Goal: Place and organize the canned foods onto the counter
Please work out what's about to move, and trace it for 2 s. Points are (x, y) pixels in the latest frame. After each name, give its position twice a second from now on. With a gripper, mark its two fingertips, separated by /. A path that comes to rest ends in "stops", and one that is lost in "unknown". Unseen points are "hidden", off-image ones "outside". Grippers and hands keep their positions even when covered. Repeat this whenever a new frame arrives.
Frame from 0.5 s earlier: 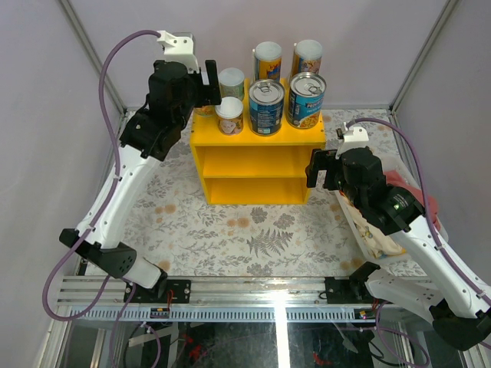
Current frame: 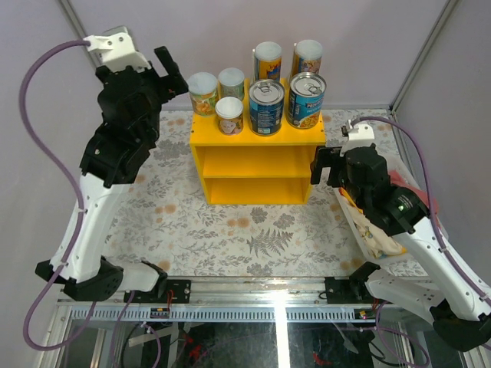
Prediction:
robot's left gripper: (137, 75)/(171, 63) (111, 117)/(140, 98) (124, 178)/(147, 160) (129, 193)/(151, 177) (130, 192)/(152, 176)
robot's right gripper: (312, 163)/(343, 162) (335, 155)/(369, 157) (347, 171)/(381, 176) (355, 186)/(386, 198) (365, 189)/(395, 204)

